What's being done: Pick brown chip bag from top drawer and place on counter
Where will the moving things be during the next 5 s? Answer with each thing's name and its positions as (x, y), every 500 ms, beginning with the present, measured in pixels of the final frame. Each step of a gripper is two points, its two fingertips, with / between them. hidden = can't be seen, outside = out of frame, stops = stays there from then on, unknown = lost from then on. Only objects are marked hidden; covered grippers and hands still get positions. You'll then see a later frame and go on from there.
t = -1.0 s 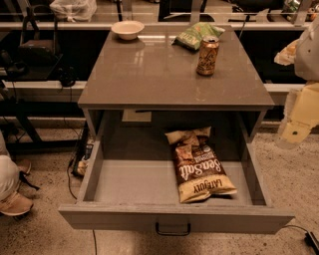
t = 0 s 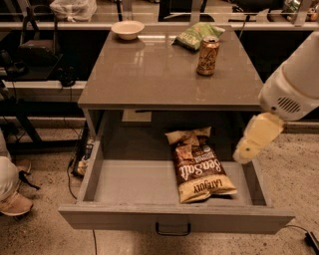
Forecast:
brown chip bag: (198, 165) (198, 165) (198, 165) (198, 165) (198, 165) (198, 165) (198, 165) (198, 165) (199, 163) (207, 161) (218, 152)
robot gripper: (238, 160)/(239, 148) (224, 160)/(227, 148) (209, 159)/(215, 147) (191, 162)/(200, 151) (178, 163)/(191, 149) (171, 163)/(188, 147) (174, 163)/(191, 146) (177, 164)/(191, 149) (183, 160)/(189, 151) (198, 155)/(202, 149) (214, 147)/(218, 141)

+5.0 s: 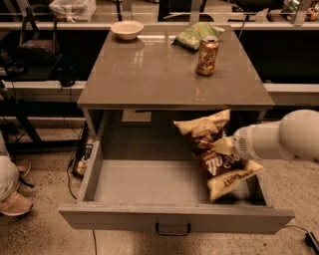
brown chip bag: (218, 152) (231, 148) (228, 146) (213, 112) (211, 99) (188, 81) (159, 56) (145, 46) (128, 42) (122, 48) (117, 54)
robot gripper: (214, 147)/(218, 141) (228, 141)/(231, 136) (226, 139)/(229, 134) (213, 106)/(216, 100) (211, 92)/(214, 86) (190, 74)/(193, 69) (161, 48)/(165, 42) (142, 35)/(146, 30) (123, 29)/(127, 24) (116, 34)/(120, 29) (110, 40)/(114, 34)

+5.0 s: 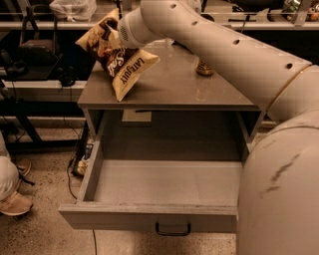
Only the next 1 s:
brown chip bag: (117, 54) (121, 63) (121, 64)
robot gripper: (110, 40)/(114, 34) (110, 46)/(119, 35) (109, 46)/(123, 33)

